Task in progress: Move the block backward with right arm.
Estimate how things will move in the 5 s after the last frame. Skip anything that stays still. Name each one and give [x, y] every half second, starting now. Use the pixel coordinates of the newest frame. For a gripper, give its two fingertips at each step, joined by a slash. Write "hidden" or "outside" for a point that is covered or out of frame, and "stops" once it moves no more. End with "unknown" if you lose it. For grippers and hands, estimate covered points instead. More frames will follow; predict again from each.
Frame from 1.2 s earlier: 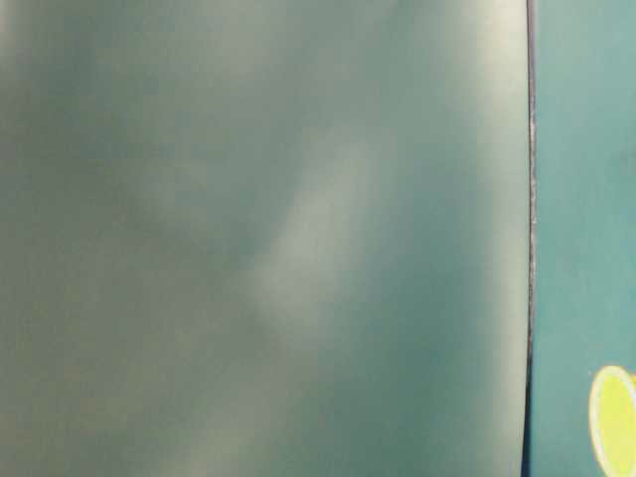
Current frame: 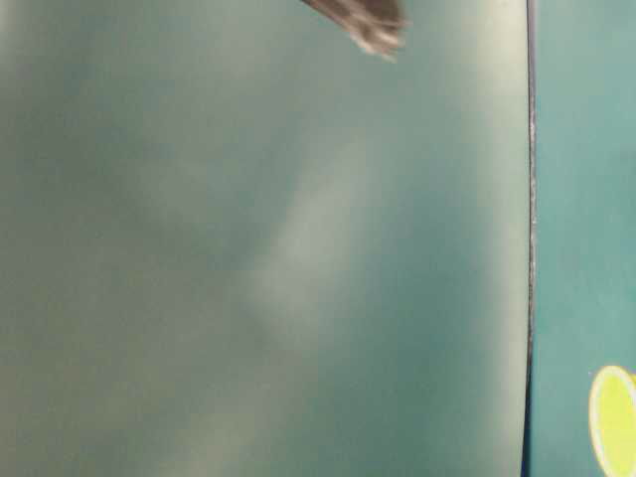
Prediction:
orange block: hidden hidden hidden hidden hidden [512, 71] [425, 107] [397, 120] [390, 130] stops
robot gripper: outside outside outside outside outside [526, 76]/[521, 78] [433, 115]/[430, 112] [402, 130]/[399, 121] [394, 140]/[393, 131] stops

